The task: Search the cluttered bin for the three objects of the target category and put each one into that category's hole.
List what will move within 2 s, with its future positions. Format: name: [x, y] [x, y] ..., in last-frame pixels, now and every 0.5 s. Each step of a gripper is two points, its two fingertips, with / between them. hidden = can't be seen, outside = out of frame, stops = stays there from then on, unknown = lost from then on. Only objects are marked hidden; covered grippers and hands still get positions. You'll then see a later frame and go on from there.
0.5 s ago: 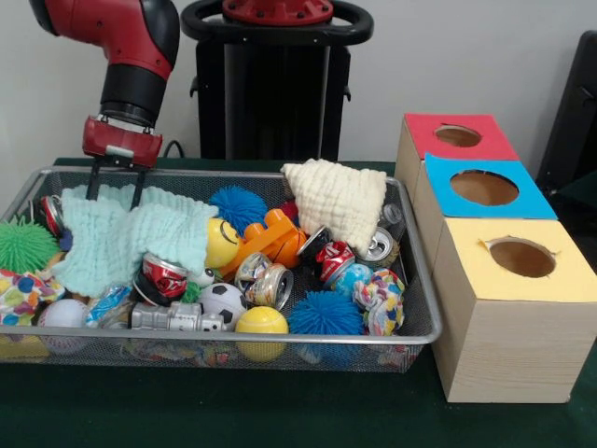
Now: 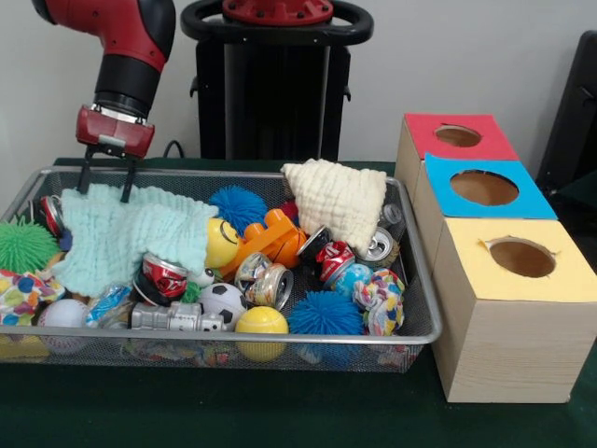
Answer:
gripper: [115, 198]/[85, 191] [108, 186]/[79, 177] [108, 179]/[79, 170] [113, 174]/[83, 165] [104, 167]/[73, 156]

